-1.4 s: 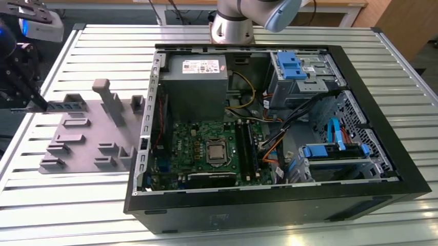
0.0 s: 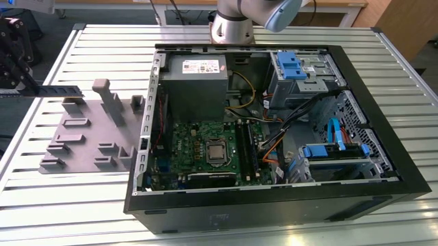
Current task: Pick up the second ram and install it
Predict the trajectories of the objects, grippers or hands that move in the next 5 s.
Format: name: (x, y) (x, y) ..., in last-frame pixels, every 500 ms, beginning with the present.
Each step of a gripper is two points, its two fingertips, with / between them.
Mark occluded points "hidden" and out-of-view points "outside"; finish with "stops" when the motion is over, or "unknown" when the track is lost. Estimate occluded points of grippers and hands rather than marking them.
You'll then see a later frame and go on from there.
blue RAM stick: (38, 92) (38, 91) (39, 91) (40, 91) (40, 91) (41, 91) (41, 91) (43, 91) (44, 91) stops

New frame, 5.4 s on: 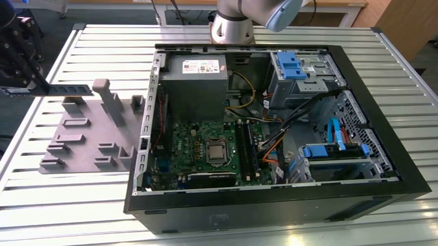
blue RAM stick: (48, 91) (49, 91) (49, 91) (52, 90) (55, 90) (56, 90) (57, 90) (58, 90) (61, 90) stops
gripper: (43, 92)/(42, 94) (43, 92)/(42, 94) (44, 92)/(43, 94) (49, 92)/(48, 94) (50, 92)/(49, 94) (50, 92)/(50, 94) (52, 92)/(52, 94) (53, 92)/(52, 94) (55, 92)/(54, 94) (59, 92)/(58, 94) (59, 92)/(58, 93)

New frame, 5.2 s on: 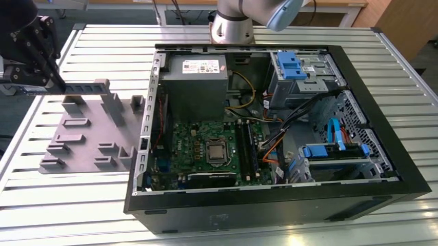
blue RAM stick: (64, 90) (64, 88) (67, 88) (72, 87) (76, 87) (80, 87) (83, 87) (86, 87) (90, 87) (94, 87) (99, 87)
gripper: (59, 91)/(58, 93) (59, 90)/(58, 92) (61, 90)/(60, 92) (66, 90)/(65, 92) (70, 90)/(69, 92) (74, 90)/(74, 92) (78, 90)/(77, 91) (81, 90)/(80, 91) (85, 89)/(84, 91) (89, 89)/(88, 91) (94, 89)/(93, 91)

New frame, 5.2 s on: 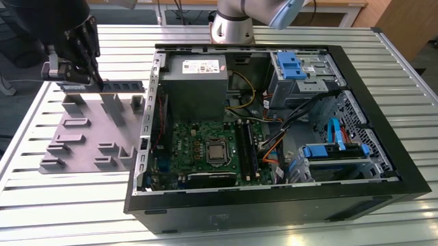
blue RAM stick: (101, 87) (107, 87) (112, 87) (118, 87) (123, 87) (128, 86) (133, 86) (137, 86) (141, 86) (145, 86) (149, 86)
gripper: (96, 89)/(96, 91) (101, 89)/(101, 91) (107, 89)/(106, 91) (112, 89)/(112, 91) (118, 89)/(118, 91) (123, 89)/(123, 90) (127, 88)/(127, 90) (132, 88)/(131, 90) (136, 88)/(135, 90) (140, 88)/(139, 90) (144, 88)/(144, 90)

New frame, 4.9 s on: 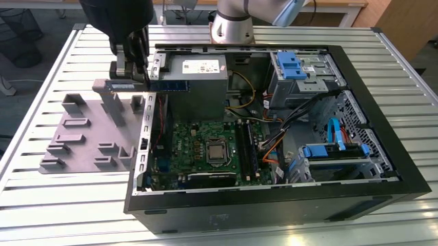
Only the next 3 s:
blue RAM stick: (148, 86) (152, 86) (155, 86) (158, 86) (161, 86) (165, 86) (167, 85)
gripper: (143, 88)/(143, 90) (146, 88)/(146, 90) (149, 88)/(148, 90) (152, 88)/(152, 90) (155, 88)/(155, 90) (159, 88)/(159, 90) (164, 88)/(163, 89)

